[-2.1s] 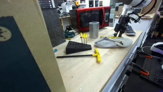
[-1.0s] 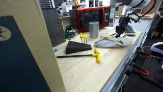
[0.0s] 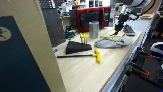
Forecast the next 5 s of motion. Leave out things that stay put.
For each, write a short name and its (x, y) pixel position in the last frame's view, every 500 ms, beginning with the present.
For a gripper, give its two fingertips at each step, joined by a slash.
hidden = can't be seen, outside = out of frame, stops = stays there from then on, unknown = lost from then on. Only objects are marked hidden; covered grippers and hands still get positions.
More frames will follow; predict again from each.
gripper: (116, 34)/(115, 34) (117, 35)/(114, 35) (116, 36)/(115, 37) (117, 34)/(116, 35) (118, 29)/(117, 29) (120, 28)/(116, 28) (122, 27)/(116, 27) (122, 27)/(116, 27) (120, 30)/(114, 29) (122, 32)/(116, 32) (125, 31)/(117, 30)

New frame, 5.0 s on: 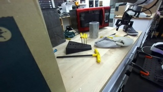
gripper: (125, 31)/(117, 30) (127, 33)/(118, 32) (131, 34)/(121, 34) (131, 35)/(121, 35) (129, 37)/(121, 37) (125, 37)/(123, 37) (125, 37)/(122, 37) (128, 37)/(119, 36) (126, 37)/(119, 37) (122, 38)/(121, 38) (122, 37)/(120, 36)

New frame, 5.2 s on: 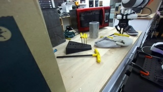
yellow T-handle hex key: (121, 34) (121, 36) (121, 36) (121, 36) (120, 35) (119, 32) (118, 29) (115, 24) (108, 14) (101, 6) (99, 6)
gripper: (122, 36)/(120, 35) (121, 34)/(120, 34) (124, 35)/(118, 35) (122, 37)/(118, 37) (121, 37)/(119, 37) (120, 35)/(119, 35) (119, 32)/(118, 32) (114, 24)/(113, 23) (106, 16)/(105, 15) (101, 7)/(100, 6) (95, 6)/(94, 5)

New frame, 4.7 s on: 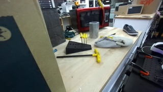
yellow T-handle hex key: (100, 6) (98, 7) (96, 8) (96, 11) (96, 14) (97, 17) (98, 20) (97, 23) stops
gripper: (99, 5)/(98, 4) (94, 7)/(93, 6) (95, 8)/(94, 7) (95, 12)/(94, 11) (95, 16)/(94, 15) (96, 18)/(95, 17) (99, 21)/(98, 19) (103, 20)/(98, 14) (105, 16)/(98, 11) (111, 15)/(103, 11) (115, 13)/(108, 11)

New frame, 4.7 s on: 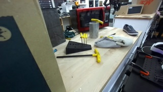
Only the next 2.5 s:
gripper: (112, 14)/(105, 11) (116, 11)/(110, 10) (116, 7)/(113, 6) (114, 4)/(115, 1) (115, 2)/outside (115, 2)/outside

